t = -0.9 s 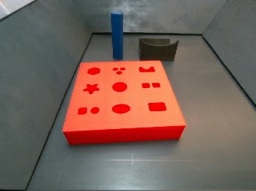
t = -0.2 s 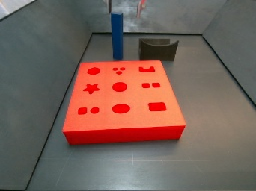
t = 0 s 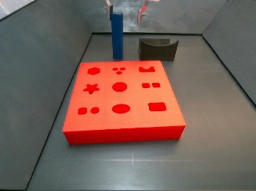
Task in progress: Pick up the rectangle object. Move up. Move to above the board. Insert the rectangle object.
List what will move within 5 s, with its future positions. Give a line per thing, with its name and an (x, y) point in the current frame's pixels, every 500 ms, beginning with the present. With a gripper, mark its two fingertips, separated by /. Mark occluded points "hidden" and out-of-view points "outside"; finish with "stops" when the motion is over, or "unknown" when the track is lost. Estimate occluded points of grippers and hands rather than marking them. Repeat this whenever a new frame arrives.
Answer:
blue rectangular block: (117, 36) (118, 36) (118, 37) (118, 30) (118, 24) (120, 18) (127, 9) (128, 5) (127, 7) (127, 9) (133, 17)
gripper: (138, 24)/(113, 21) (128, 27)/(113, 24) (125, 28)/(114, 25) (126, 25)/(115, 23) (127, 19)/(116, 17) (129, 3)/(117, 1) outside outside outside outside outside

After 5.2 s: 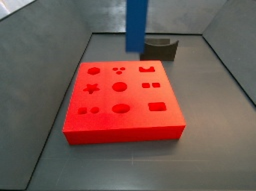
blue rectangular block: (136, 21) (154, 34) (161, 49) (167, 64) (168, 70) (168, 72) (168, 72) (167, 73) (164, 74) (162, 75) (160, 78)
gripper: outside (171, 12)/(147, 13) (185, 42)/(162, 44) (183, 50)/(161, 52) (181, 58)/(159, 59) (182, 57)/(161, 59) (182, 57)/(160, 59) (181, 57)/(159, 59) (181, 57)/(159, 58) (176, 61)/(154, 62) (173, 68)/(152, 69)

